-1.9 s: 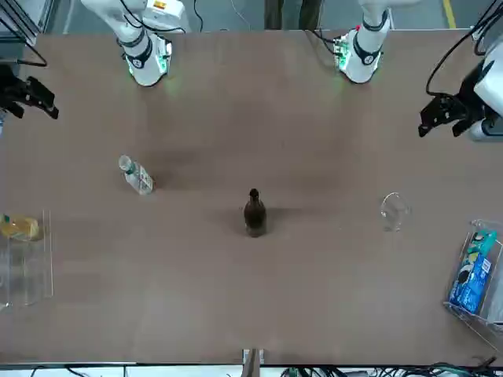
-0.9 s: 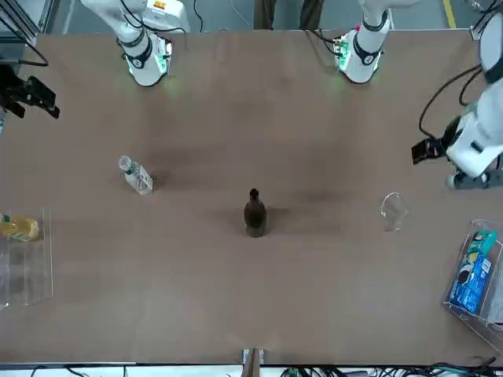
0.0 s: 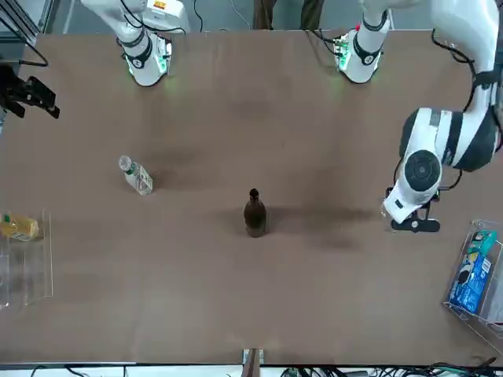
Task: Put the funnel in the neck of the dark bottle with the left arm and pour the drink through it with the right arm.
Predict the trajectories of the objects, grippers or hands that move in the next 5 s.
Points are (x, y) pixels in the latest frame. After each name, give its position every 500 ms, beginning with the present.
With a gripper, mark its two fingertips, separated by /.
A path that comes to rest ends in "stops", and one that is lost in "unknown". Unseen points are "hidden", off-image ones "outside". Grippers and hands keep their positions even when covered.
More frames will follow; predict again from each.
clear funnel: (395, 210) hidden hidden hidden hidden hidden (341, 180) (305, 150) (266, 157) (259, 170) (256, 170)
left gripper: (57, 116)/(22, 116) (57, 115)/(23, 115) (57, 115)/(23, 115) (57, 115)/(22, 116) (59, 117)/(27, 124) (63, 124)/(41, 143) (72, 134)/(57, 164) (96, 158)/(89, 191) (111, 167)/(107, 197) (124, 165)/(123, 194) (130, 165)/(129, 193)
right gripper: (391, 206)/(415, 209) (395, 209)/(413, 211) (401, 209)/(409, 210) (401, 208)/(408, 210) (394, 202)/(400, 204) (378, 190)/(383, 192) (357, 175)/(362, 177) (321, 150)/(326, 152) (281, 159)/(286, 162) (275, 174)/(280, 176) (271, 173)/(276, 175)

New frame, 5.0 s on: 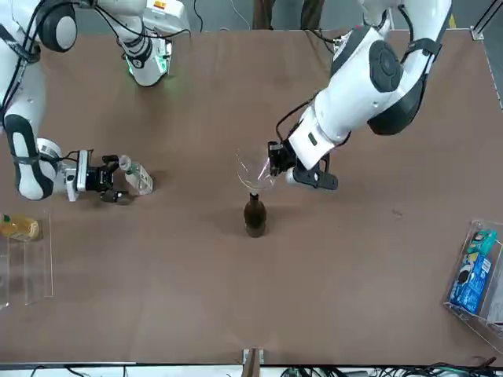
clear funnel: (256, 170) (255, 173) (255, 177) (255, 181) stops
clear plastic drink bottle: (137, 176) (137, 176) (137, 176) (137, 176) (137, 176) (135, 177) (118, 178) (115, 174) (123, 166) (145, 143) (164, 123)
left gripper: (130, 165)/(129, 193) (136, 167)/(135, 194) (141, 169)/(141, 193) (143, 171)/(144, 188) (143, 171)/(145, 186) (141, 171)/(143, 186) (126, 171)/(126, 189) (124, 163)/(119, 186) (132, 152)/(123, 177) (155, 128)/(141, 150) (174, 107)/(156, 124)
right gripper: (271, 173)/(276, 175) (270, 174)/(273, 177) (269, 178)/(273, 180) (264, 177)/(271, 181) (258, 167)/(278, 173) (288, 192)/(311, 203) (313, 184)/(330, 209) (301, 180)/(313, 214) (286, 176)/(290, 216) (271, 169)/(272, 211) (263, 165)/(264, 207)

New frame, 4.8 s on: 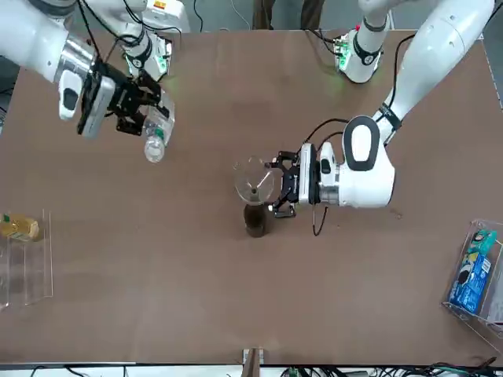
clear plastic drink bottle: (159, 126) (173, 118) (187, 111) (199, 106) (211, 105) (221, 114) (228, 123) (232, 130) (237, 134) (240, 135) (243, 133)
left gripper: (168, 111)/(151, 129) (182, 102)/(164, 117) (196, 93)/(178, 106) (209, 88)/(190, 98) (220, 87)/(201, 95) (231, 97)/(212, 103) (238, 107)/(219, 111) (242, 113)/(224, 117) (246, 118)/(228, 121) (249, 120)/(230, 123) (251, 119)/(233, 122)
right gripper: (264, 164)/(266, 207) (260, 166)/(262, 209) (256, 168)/(258, 211) (253, 171)/(256, 212) (250, 174)/(255, 211) (249, 178)/(254, 208) stops

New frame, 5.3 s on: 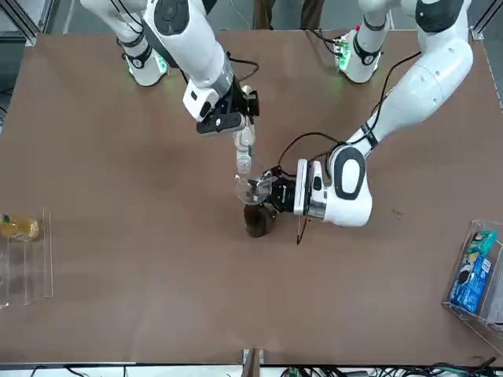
clear plastic drink bottle: (244, 131) (245, 127) (246, 124) (247, 120) (246, 123) (245, 126) (239, 132) (209, 164) (175, 187) (144, 196) (126, 193)
left gripper: (253, 119)/(236, 123) (254, 116)/(237, 119) (255, 113)/(237, 116) (256, 109)/(238, 113) (255, 109)/(237, 113) (254, 110)/(236, 113) (247, 114)/(228, 118) (218, 143)/(199, 149) (183, 166)/(164, 176) (151, 178)/(133, 193) (133, 177)/(120, 198)
right gripper: (249, 182)/(253, 206) (249, 182)/(253, 206) (249, 182)/(253, 206) (249, 182)/(253, 206) (249, 182)/(253, 206) (249, 182)/(253, 206) (250, 180)/(253, 207) (252, 174)/(256, 213) (268, 177)/(269, 220) (302, 186)/(298, 223) (339, 179)/(342, 218)

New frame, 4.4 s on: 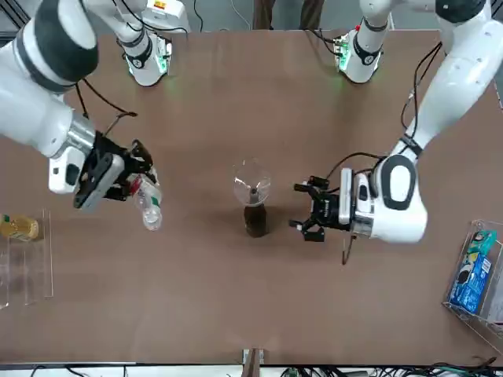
clear plastic drink bottle: (147, 197) (130, 194) (112, 190) (109, 186) (116, 181) (128, 179) (134, 175) stops
left gripper: (155, 178)/(136, 192) (137, 177)/(123, 197) (119, 176)/(109, 201) (115, 175)/(110, 199) (122, 174)/(121, 193) (133, 172)/(133, 189) (140, 169)/(141, 185) (142, 167)/(144, 185) (142, 168)/(144, 188) (142, 167)/(144, 192) (135, 163)/(135, 195)
right gripper: (295, 187)/(289, 224) (332, 180)/(333, 219) (369, 173)/(377, 213) (401, 159)/(418, 196) (430, 140)/(458, 170) (437, 130)/(473, 148) (436, 143)/(472, 148) (443, 137)/(480, 138) (443, 143)/(481, 145) (444, 147)/(481, 148) (446, 149)/(483, 148)

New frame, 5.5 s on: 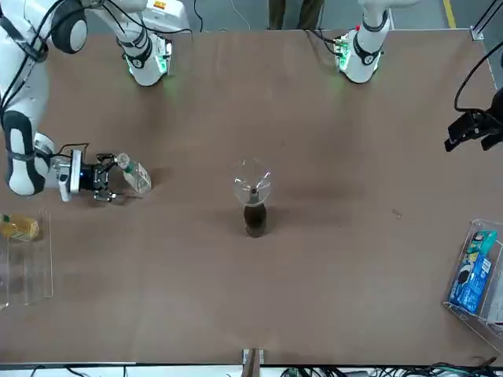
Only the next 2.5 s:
left gripper: (124, 161)/(123, 195) (101, 159)/(100, 192) (81, 152)/(76, 182) (73, 143)/(58, 164) (71, 133)/(45, 140) (53, 118)/(20, 115)
right gripper: (447, 150)/(484, 149) (445, 153)/(482, 152) (443, 157)/(479, 156) stops

